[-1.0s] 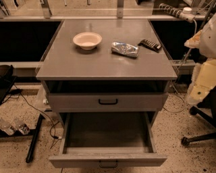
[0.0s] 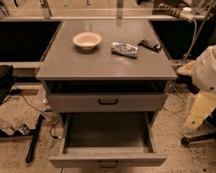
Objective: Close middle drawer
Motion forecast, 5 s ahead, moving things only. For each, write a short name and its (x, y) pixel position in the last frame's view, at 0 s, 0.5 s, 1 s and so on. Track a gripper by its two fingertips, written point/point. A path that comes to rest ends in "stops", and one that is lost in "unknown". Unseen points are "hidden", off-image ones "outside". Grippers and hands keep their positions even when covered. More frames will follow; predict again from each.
robot gripper: (178, 71)/(187, 130) (171, 95)/(178, 136) (164, 120)/(168, 142) (158, 138)/(160, 147) (153, 142)/(154, 148) (147, 147)/(148, 151) (140, 152)/(141, 156) (143, 153)/(143, 157) (146, 151)/(146, 154) (144, 153)/(144, 156) (140, 156)/(140, 159)

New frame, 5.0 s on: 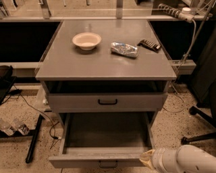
gray drawer with black handle: (108, 138) (108, 138) (108, 135) (108, 134) (108, 134) (108, 132) (108, 125) (108, 119) (108, 116) (108, 115) (108, 114)
robot gripper: (140, 156)/(140, 159) (137, 160)/(137, 162) (136, 160)/(136, 163) (138, 160)/(137, 163) (139, 158)/(136, 167) (141, 154)/(134, 172) (139, 145)/(130, 169) (135, 138)/(126, 159) (128, 135)/(126, 140) (127, 128)/(127, 131) (128, 128)/(127, 131)

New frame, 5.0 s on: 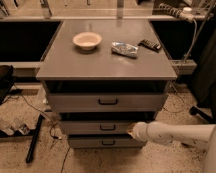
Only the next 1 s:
robot gripper: (128, 128)/(127, 131) (130, 123)/(124, 140) (133, 118)/(121, 149)

